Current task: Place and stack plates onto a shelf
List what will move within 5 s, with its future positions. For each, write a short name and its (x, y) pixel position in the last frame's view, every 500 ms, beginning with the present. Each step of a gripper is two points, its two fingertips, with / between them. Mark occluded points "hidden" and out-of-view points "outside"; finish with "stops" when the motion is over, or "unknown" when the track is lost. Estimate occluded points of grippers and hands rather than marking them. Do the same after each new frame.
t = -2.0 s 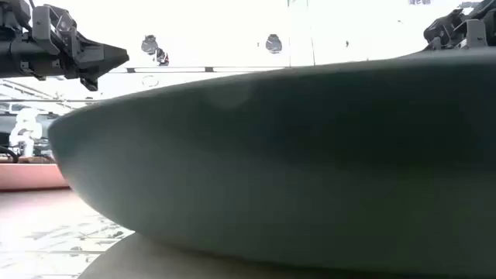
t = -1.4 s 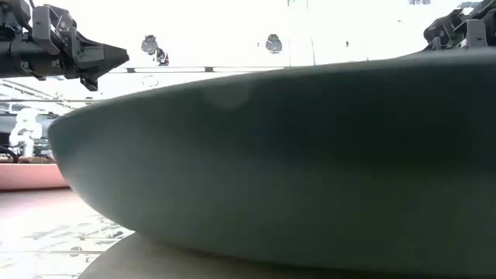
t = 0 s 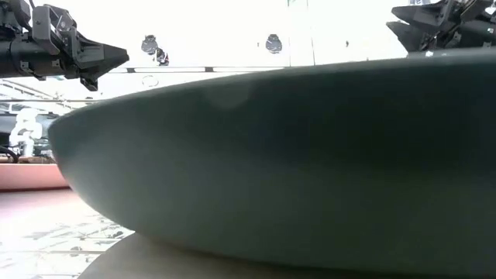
robot's right gripper: (387, 29)/(381, 38) (385, 30)/(380, 40) (370, 56)/(365, 64) (350, 70)/(344, 77) (359, 133)/(359, 134) (388, 166)/(391, 164) (392, 181)/(395, 177) (389, 163)/(389, 163) (350, 77)/(350, 77) (289, 62)/(289, 62) (284, 97)/(284, 97)

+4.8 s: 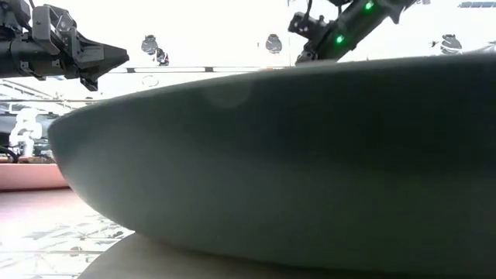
robot's left gripper: (130, 58)/(128, 54) (130, 58)/(128, 54) (130, 58)/(128, 54) (130, 58)/(128, 54) (130, 58)/(128, 54) (126, 37)/(124, 32) outside outside (206, 47)/(208, 46) (196, 41)/(197, 41) (178, 100)/(172, 100)
robot's right gripper: (287, 93)/(287, 93) (283, 99)/(284, 98) (280, 64)/(282, 62) (333, 54)/(334, 56) (364, 93)/(364, 95) (362, 86)/(362, 88) (362, 86)/(362, 88) (362, 86)/(362, 88) (364, 90)/(363, 92) stops

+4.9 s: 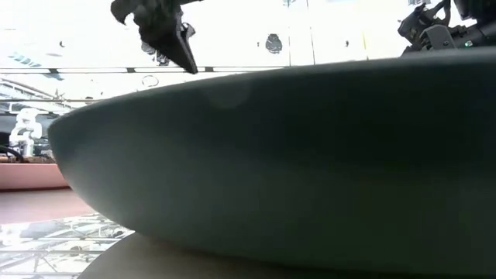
robot's left gripper: (194, 78)/(190, 78) (158, 135)/(148, 136) (183, 145)/(172, 147) (181, 161)/(170, 164) (185, 109)/(174, 109) (164, 163)/(151, 165) (184, 161)/(175, 164) (184, 176)/(176, 181) (202, 165)/(195, 171) (219, 153)/(212, 159) (220, 163)/(214, 169)

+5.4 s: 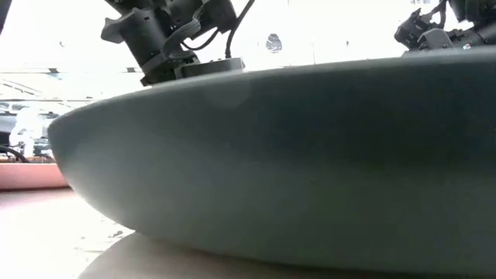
bright pink plate: hidden hidden hidden (277, 24) (298, 57) hidden hidden hidden hidden hidden hidden
robot's left gripper: (228, 161)/(223, 166) (240, 180)/(239, 180) (250, 48)/(250, 49) (270, 30)/(270, 30) (285, 75)/(285, 76) (282, 86)/(282, 86) (276, 92)/(276, 93) (282, 69)/(281, 71) outside (254, 3)/(257, 0) (239, 33)/(242, 31)

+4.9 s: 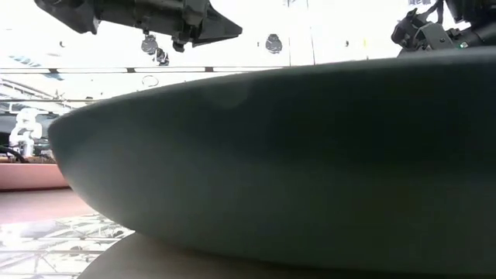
dark teal plate: hidden hidden hidden hidden hidden hidden hidden (306, 45) (289, 63) hidden hidden
robot's left gripper: (238, 31)/(241, 28) (248, 37)/(251, 33) (250, 47)/(253, 43) (251, 45)/(253, 42) (251, 46)/(253, 42) (251, 46)/(253, 42) (251, 46)/(253, 43) (238, 22)/(240, 19) (227, 7)/(229, 4) (228, 12)/(230, 9) (226, 29)/(228, 26)
robot's right gripper: (361, 97)/(360, 100) (356, 112)/(353, 115) (402, 153)/(399, 154) (401, 166)/(399, 166) (398, 178)/(396, 176) (397, 182)/(397, 182) (370, 156)/(370, 156) (331, 72)/(331, 72) (310, 60)/(311, 60) (304, 81)/(307, 81) (311, 44)/(314, 51)

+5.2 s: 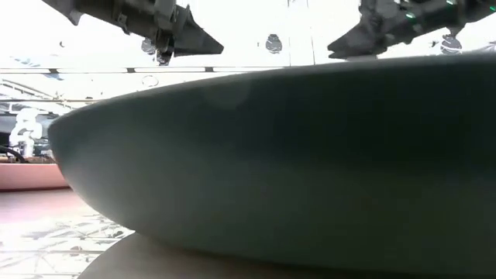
robot's left gripper: (221, 52)/(223, 49) (180, 77)/(178, 70) (111, 64)/(102, 52) outside (31, 133)/(9, 125) (27, 136)/(3, 128) (25, 136)/(2, 128) outside outside (6, 121)/(5, 121) outside
robot's right gripper: (328, 55)/(328, 63) (352, 70)/(349, 78) (352, 70)/(349, 77) (352, 69)/(349, 77) (352, 69)/(349, 77) (352, 69)/(349, 77) (352, 69)/(349, 77) (352, 70)/(349, 77) (352, 71)/(349, 78) (352, 71)/(349, 78) (352, 67)/(348, 75)

